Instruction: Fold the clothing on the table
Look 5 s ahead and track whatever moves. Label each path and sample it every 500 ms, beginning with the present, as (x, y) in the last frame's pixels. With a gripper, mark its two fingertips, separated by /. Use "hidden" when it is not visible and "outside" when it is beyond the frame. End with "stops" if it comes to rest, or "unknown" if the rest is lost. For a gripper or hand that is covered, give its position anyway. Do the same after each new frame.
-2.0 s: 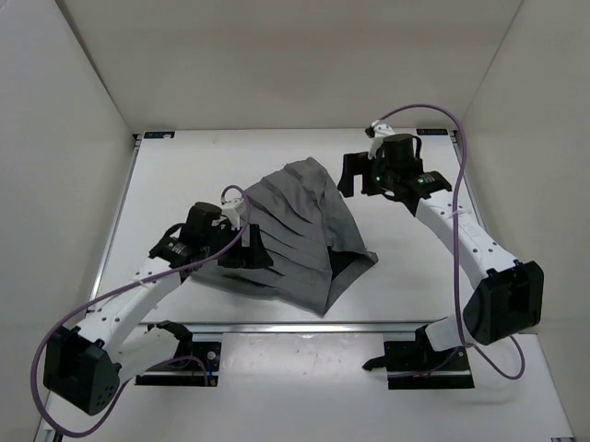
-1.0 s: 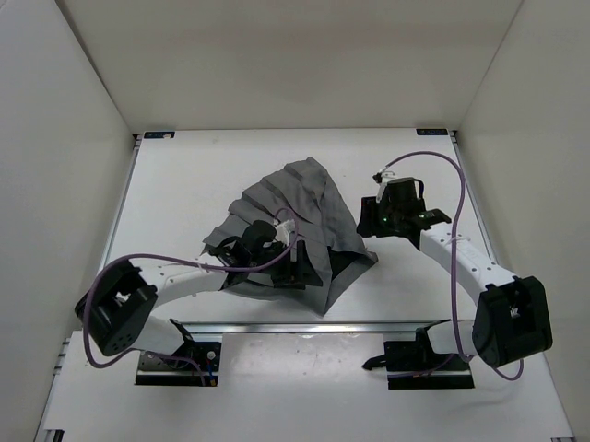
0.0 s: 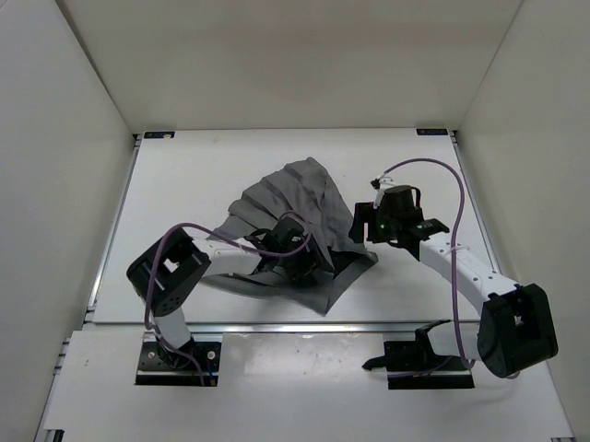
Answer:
gray pleated skirt: (293, 239) (288, 235) (280, 231) (270, 229) (287, 202) (299, 195) (299, 229) (297, 236) stops
robot's left gripper: (315, 281)/(332, 270) (321, 277)/(321, 277) (283, 271)/(283, 271) (264, 259)/(264, 259) (253, 210)/(253, 210) (246, 176)/(246, 176) (244, 275)/(244, 275) (241, 281)/(241, 281) (235, 282)/(241, 280) (231, 292)/(249, 283) (244, 280)/(244, 280)
robot's right gripper: (350, 234)/(371, 232) (350, 235)/(370, 234) (348, 239)/(358, 238) (313, 251)/(329, 247) (346, 222)/(349, 222) (356, 188)/(358, 187) (357, 261)/(373, 261) (352, 284)/(370, 285) (341, 288)/(343, 288) (362, 280)/(364, 280) (352, 281)/(366, 284)

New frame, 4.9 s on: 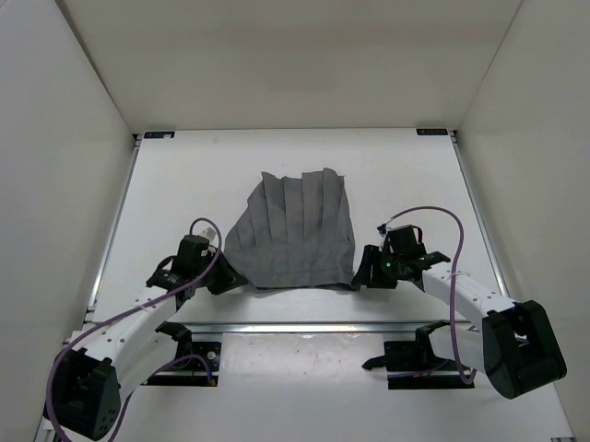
gray pleated skirt: (295, 235) (295, 234) (297, 230) (302, 220) (303, 218) (297, 217) (296, 216) (296, 216) (296, 215) (294, 210) (296, 208)
robot's left gripper: (245, 281)/(245, 281) (238, 281)/(249, 272) (248, 256)/(248, 256) (271, 199)/(271, 199) (275, 189)/(275, 189) (283, 175)/(283, 175) (286, 176)/(286, 176) (285, 179)/(285, 179) (282, 180)/(282, 180) (283, 181)/(283, 181) (274, 178)/(274, 178)
robot's right gripper: (354, 282)/(367, 284) (350, 280)/(363, 282) (347, 278)/(362, 282) (335, 284)/(347, 292) (319, 283)/(329, 294) (309, 278)/(318, 293) (293, 271)/(313, 270) (295, 281)/(317, 272) (296, 279)/(318, 269) (283, 284)/(302, 273) (312, 270)/(315, 268)

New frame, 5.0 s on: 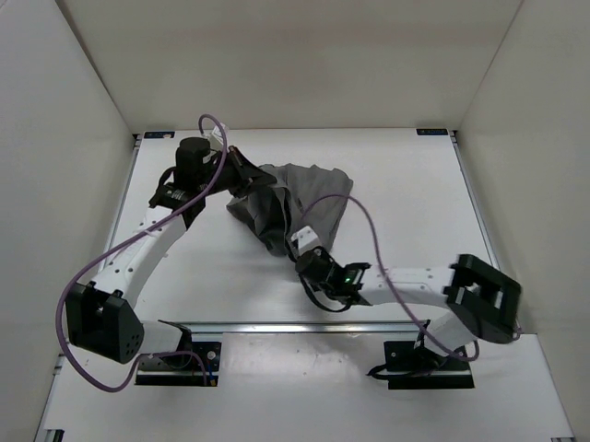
gray pleated skirt: (296, 208) (292, 216) (287, 227) (288, 158) (289, 193) (297, 223) (298, 239) (308, 239) (306, 226) (309, 221) (309, 221)
robot's left gripper: (274, 178)/(274, 178) (250, 145)/(250, 145) (247, 141)/(247, 141) (238, 83)/(238, 83) (257, 244)/(257, 244) (250, 258)/(250, 258) (248, 268)/(248, 268) (249, 234)/(249, 234) (250, 204)/(251, 203) (240, 199)/(253, 185) (234, 253)/(252, 238)
robot's right gripper: (312, 270)/(315, 268) (411, 165)/(415, 164) (370, 160)/(373, 158) (356, 106)/(359, 104) (354, 221)/(357, 220) (370, 258)/(373, 257) (373, 275)/(376, 273) (377, 223)/(380, 223) (363, 210)/(365, 211) (367, 200)/(385, 206) (371, 245)/(388, 259)

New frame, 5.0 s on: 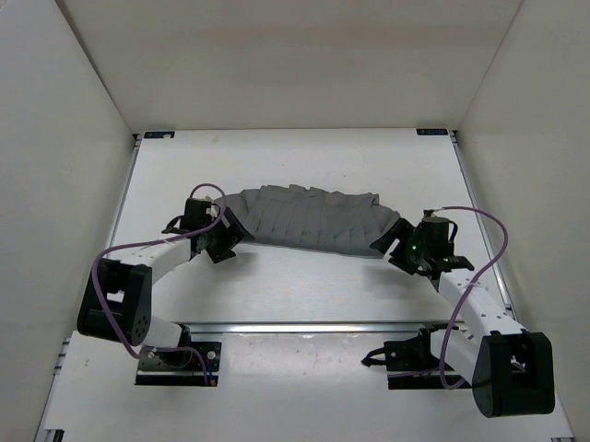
gray pleated skirt: (309, 221) (309, 221) (313, 221) (325, 224) (299, 224) (291, 226) stops
robot's left gripper: (235, 253)/(252, 238) (234, 245)/(247, 230) (246, 237)/(246, 237) (280, 253)/(280, 253) (267, 248)/(267, 248) (263, 249)/(264, 249) (238, 244)/(247, 231) (223, 255)/(237, 240) (220, 254)/(236, 239) (220, 257)/(241, 244) (226, 265)/(250, 257)
robot's right gripper: (372, 245)/(389, 258) (362, 247)/(375, 262) (375, 247)/(376, 249) (395, 210)/(397, 211) (290, 216)/(292, 215) (273, 242)/(280, 239) (281, 212)/(297, 204) (297, 226)/(299, 226) (259, 236)/(260, 235) (298, 225)/(300, 224) (354, 232)/(357, 231)

